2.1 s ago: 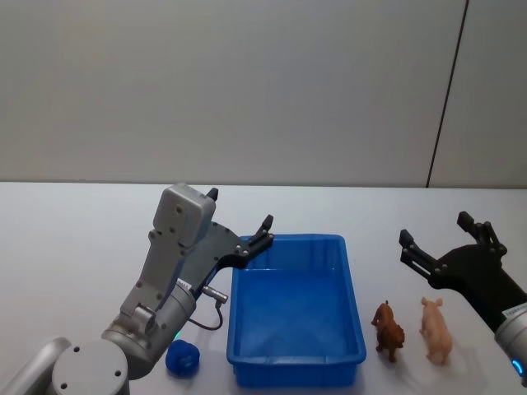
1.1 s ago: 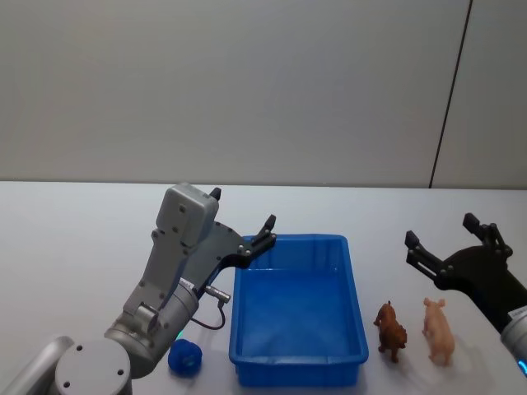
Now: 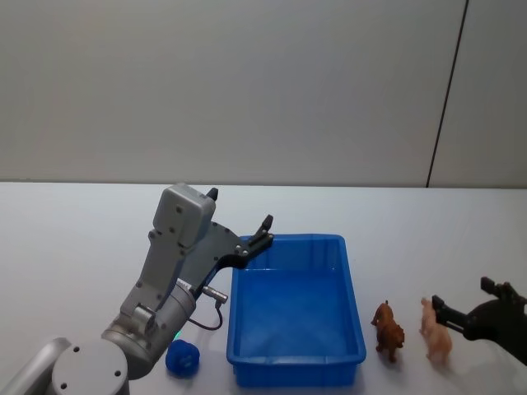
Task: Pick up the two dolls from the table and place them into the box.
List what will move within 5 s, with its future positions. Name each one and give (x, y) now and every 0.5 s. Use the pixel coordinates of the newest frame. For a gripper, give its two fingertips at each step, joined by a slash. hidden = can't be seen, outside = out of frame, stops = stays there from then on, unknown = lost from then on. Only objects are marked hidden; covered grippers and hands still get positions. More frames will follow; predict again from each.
pink toy pig: (436, 332) (436, 332) (436, 332) (434, 327) (429, 308) (418, 268) (380, 254) (353, 280) (326, 306) (310, 322) (310, 322)
robot's right gripper: (434, 303)/(480, 284) (420, 328)/(463, 309) (410, 342)/(452, 323) (414, 345)/(440, 333) (420, 324)/(437, 317) (409, 280)/(425, 272) (362, 268)/(377, 257) (316, 294)/(336, 278) (315, 297)/(351, 267) (359, 296)/(398, 268) (382, 322)/(421, 294)

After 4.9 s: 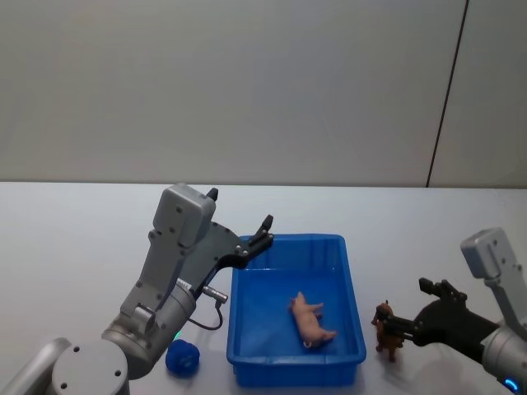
pink toy pig: (310, 322) (310, 322) (310, 322) (310, 322) (310, 322) (310, 322) (310, 322) (298, 317) stops
brown toy lion: (389, 331) (389, 331) (389, 322) (389, 299) (388, 277) (376, 241) (344, 251) (311, 304) stops
robot's left gripper: (213, 191)/(265, 216) (213, 191)/(265, 216) (213, 191)/(265, 216) (213, 191)/(265, 216) (213, 191)/(265, 216) (213, 191)/(265, 216) (213, 191)/(265, 216) (213, 191)/(265, 216) (213, 191)/(265, 216) (213, 192)/(265, 217) (188, 216)/(240, 243)
robot's right gripper: (380, 315)/(420, 288) (382, 341)/(419, 313) (375, 343)/(405, 322) (378, 334)/(394, 323) (381, 299)/(398, 287) (372, 251)/(390, 239) (338, 262)/(355, 249) (311, 292)/(342, 268) (341, 291)/(378, 262) (374, 299)/(410, 269) (383, 302)/(420, 272)

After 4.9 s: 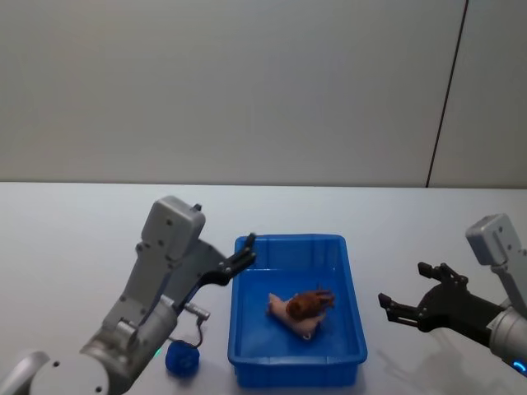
round blue toy: (183, 359) (183, 359) (183, 359) (183, 359) (185, 358) (184, 361) (182, 363) (183, 362) (191, 338) (202, 308) (227, 277)
robot's left gripper: (197, 207)/(249, 233) (155, 261)/(207, 286) (140, 305)/(190, 329) (146, 319)/(193, 342) (161, 323)/(204, 348) (178, 332)/(205, 349) (189, 343)/(200, 350) (194, 344)/(202, 349) (201, 329)/(205, 332) (210, 291)/(213, 294) (238, 258)/(241, 261)

